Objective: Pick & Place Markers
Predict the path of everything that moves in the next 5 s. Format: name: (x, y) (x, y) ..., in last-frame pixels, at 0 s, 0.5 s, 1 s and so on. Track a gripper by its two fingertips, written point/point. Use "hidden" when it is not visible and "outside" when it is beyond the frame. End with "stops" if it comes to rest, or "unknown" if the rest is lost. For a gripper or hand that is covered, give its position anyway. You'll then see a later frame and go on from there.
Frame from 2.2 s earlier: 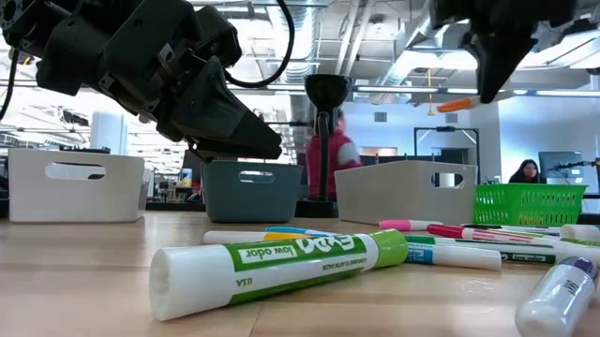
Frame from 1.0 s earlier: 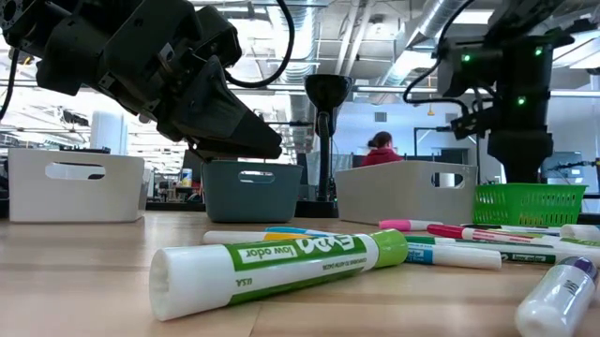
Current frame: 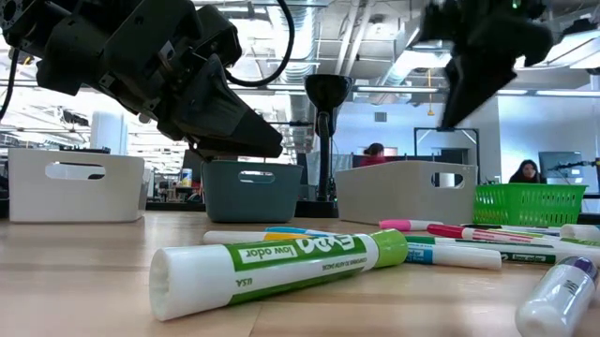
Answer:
pink-capped white marker: (412, 225) (414, 225) (416, 225) (420, 225) (431, 225) (435, 224) (433, 223) (431, 221) (447, 195) (489, 132) (501, 164)
robot's right gripper: (446, 128)/(440, 128) (402, 190)/(390, 182) (400, 229)/(388, 222) (401, 227)/(400, 226) (436, 142)/(436, 142) (439, 178)/(436, 177) (433, 219)/(433, 213) (428, 233)/(429, 229) (434, 189)/(434, 188) (490, 126)/(489, 124) (501, 167)/(501, 167)

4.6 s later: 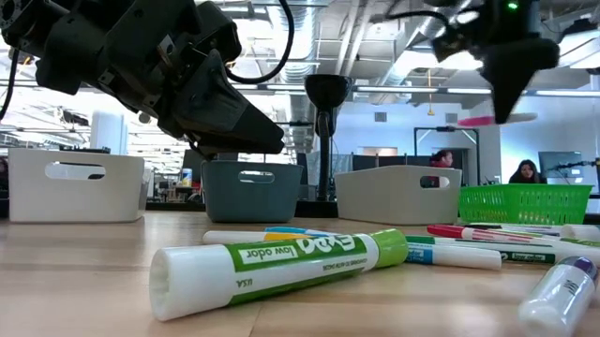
pink-capped white marker: (498, 119) (502, 168) (509, 189) hidden hidden hidden hidden hidden hidden hidden hidden
yellow-capped white marker: (260, 240) (260, 240) (260, 240) (263, 239) (266, 239) (266, 237) (263, 213) (280, 129) (285, 127) (286, 131) (292, 154)
thin light blue Expo marker: (384, 248) (384, 248) (384, 248) (386, 248) (387, 248) (396, 246) (427, 239) stops
thin dark green Expo marker: (502, 250) (502, 250) (502, 250) (502, 250) (502, 250) (505, 249) (521, 244) stops
robot's left gripper: (281, 146)/(280, 137) (282, 145)/(280, 135) (279, 145)/(275, 133) (250, 159)/(238, 146) (240, 244)/(220, 241) (235, 266)/(232, 267) (249, 184)/(247, 184) (261, 133)/(260, 132) (268, 130)/(268, 129) (269, 128)/(268, 127) (271, 126)/(270, 123)
robot's right gripper: (500, 123)/(500, 122) (497, 174)/(497, 173) (510, 196)/(513, 194) (502, 190)/(509, 186) (432, 96)/(434, 102) (386, 59)/(383, 70) (335, 129)/(326, 136) (318, 108)/(311, 118) (312, 115)/(309, 121) (310, 121)/(309, 123) (320, 146)/(319, 147)

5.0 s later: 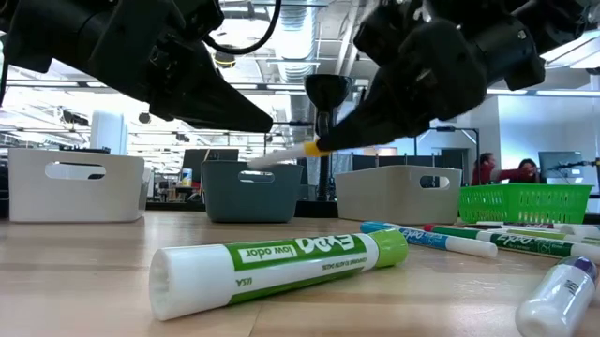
yellow-capped white marker: (292, 154) (379, 144) (487, 142) (512, 179) (518, 190) hidden hidden hidden hidden hidden hidden
purple-capped white marker: (559, 298) (559, 298) (559, 298) (559, 298) (559, 298) (559, 298) (559, 298) (559, 298) (553, 296) (512, 275) (471, 154)
robot's right gripper: (320, 146)/(319, 147) (410, 116)/(408, 118) (500, 133)/(503, 132) (529, 174)/(535, 173) (507, 173)/(516, 173) (446, 31)/(438, 55) (549, 46)/(495, 73) (574, 208)/(504, 213) (590, 255)/(513, 253) (547, 299)/(514, 293) (478, 134)/(465, 140)

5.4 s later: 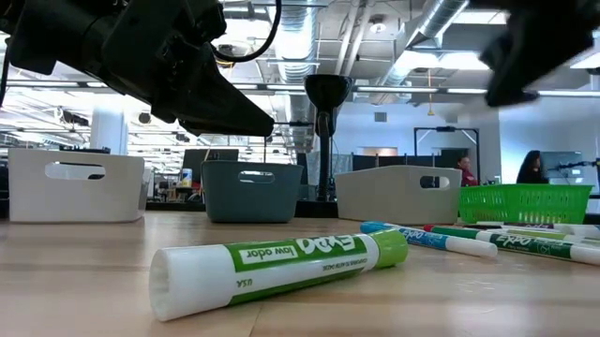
purple-capped white marker: (486, 106) (544, 162) hidden hidden hidden hidden hidden hidden hidden hidden hidden
thin magenta Expo marker: (534, 227) (534, 227) (534, 227) (534, 227) (534, 227) (534, 227) (534, 227) (534, 227) (534, 227) (525, 220) (468, 166)
robot's right gripper: (488, 108)/(485, 110) (540, 165)/(543, 165) (526, 191)/(530, 191) (533, 202)/(539, 201) (511, 172)/(520, 172) (590, 145)/(591, 155) outside outside outside/(597, 233) (598, 239)/(597, 238) (514, 179)/(513, 179)

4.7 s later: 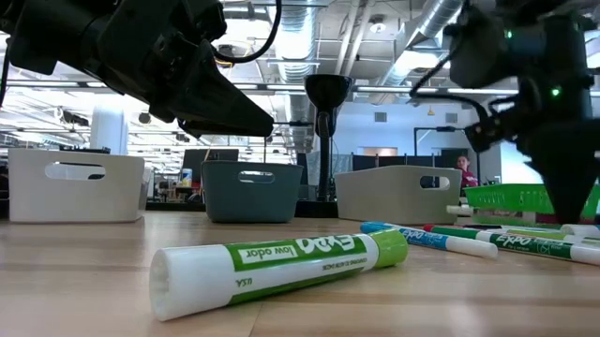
thin magenta Expo marker: (518, 215) (435, 133) (397, 148) hidden hidden hidden hidden hidden hidden hidden hidden
robot's right gripper: (570, 226)/(569, 225) (470, 147)/(470, 148) (415, 158)/(418, 159) (415, 210)/(418, 210) (408, 192)/(415, 193) (441, 142)/(445, 143) (448, 81)/(448, 85) (452, 97)/(449, 101) (544, 122)/(529, 123) outside outside/(598, 248)

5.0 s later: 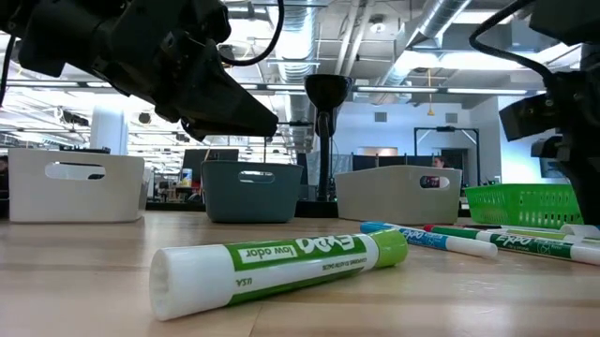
thin navy Expo marker: (553, 236) (538, 208) (415, 111) (388, 148) hidden hidden hidden hidden hidden hidden hidden
thin light blue Expo marker: (428, 239) (428, 239) (428, 239) (428, 239) (428, 239) (428, 239) (428, 239) (428, 239) (428, 239) (423, 239) (415, 238)
robot's left gripper: (275, 130)/(275, 123) (275, 130)/(275, 123) (275, 129)/(275, 122) (275, 129)/(276, 122) (275, 129)/(275, 122) (256, 52)/(256, 42) (229, 23)/(229, 12) (229, 14)/(229, 3) (230, 11)/outside (231, 8)/outside (231, 6)/outside
robot's right gripper: outside/(598, 248) (592, 221)/(587, 220) (426, 124)/(427, 124) (395, 155)/(397, 156) (397, 195)/(401, 195) (395, 195)/(404, 195) (379, 150)/(388, 154) (394, 128)/(403, 136) (432, 186)/(442, 193) (417, 229)/(429, 235) (424, 258)/(430, 259)

